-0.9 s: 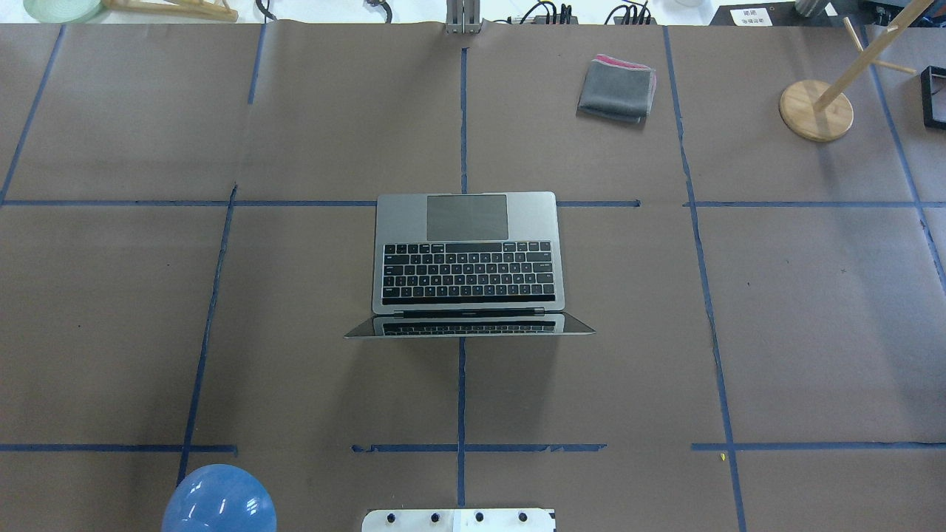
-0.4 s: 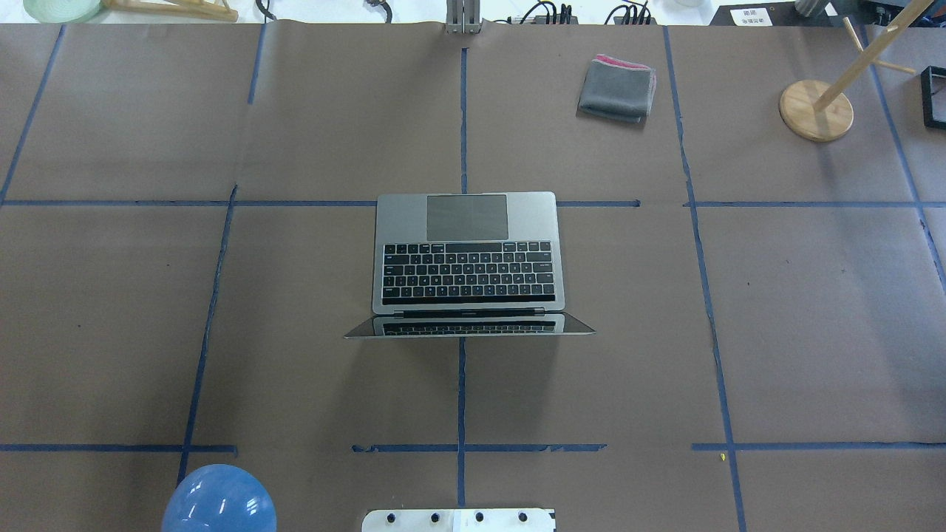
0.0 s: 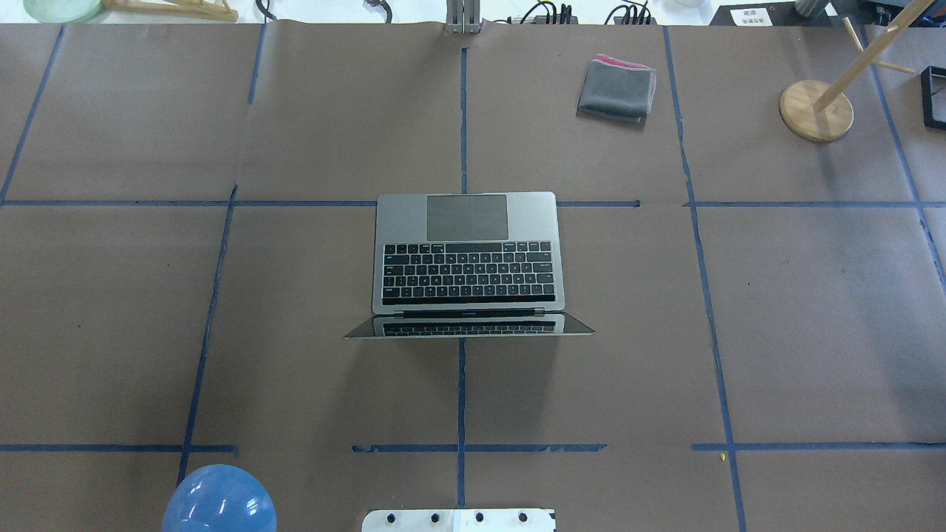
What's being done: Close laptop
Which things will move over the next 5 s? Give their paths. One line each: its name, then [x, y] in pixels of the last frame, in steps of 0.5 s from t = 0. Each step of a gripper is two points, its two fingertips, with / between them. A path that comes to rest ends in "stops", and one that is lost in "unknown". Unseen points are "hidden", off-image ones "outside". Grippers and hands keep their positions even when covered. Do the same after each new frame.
robot's left gripper: outside outside [19, 212]/[62, 229] [107, 269]/[147, 281] [227, 354]/[267, 363] [308, 374]/[329, 380] [349, 367]/[349, 367] [358, 356]/[359, 356] [361, 350]/[361, 350] [363, 332]/[364, 332] [379, 301]/[379, 301]
robot's right gripper: outside outside [830, 220]/[877, 222] [707, 298]/[751, 299] [657, 360]/[699, 356] [602, 385]/[619, 383] [574, 375]/[575, 375] [564, 355]/[565, 355] [568, 325]/[568, 325] [564, 285]/[564, 285] [562, 256]/[562, 256]

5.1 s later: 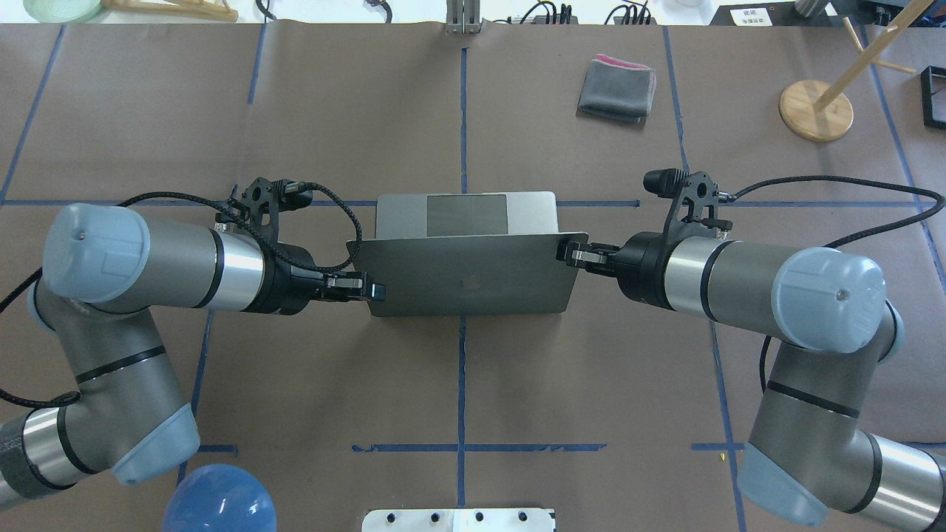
robot's left gripper: [381, 287]/[381, 287] [381, 237]/[381, 237] [383, 219]/[383, 219] [378, 216]/[379, 216] [355, 207]/[364, 206] [260, 186]/[312, 184] [90, 147]/[148, 164] outside outside outside outside
robot's right gripper: [561, 251]/[561, 251] [552, 230]/[552, 230] [545, 213]/[545, 213] [542, 211]/[543, 211] [557, 192]/[570, 196] [626, 149]/[677, 154] [800, 116]/[857, 108] outside outside stops

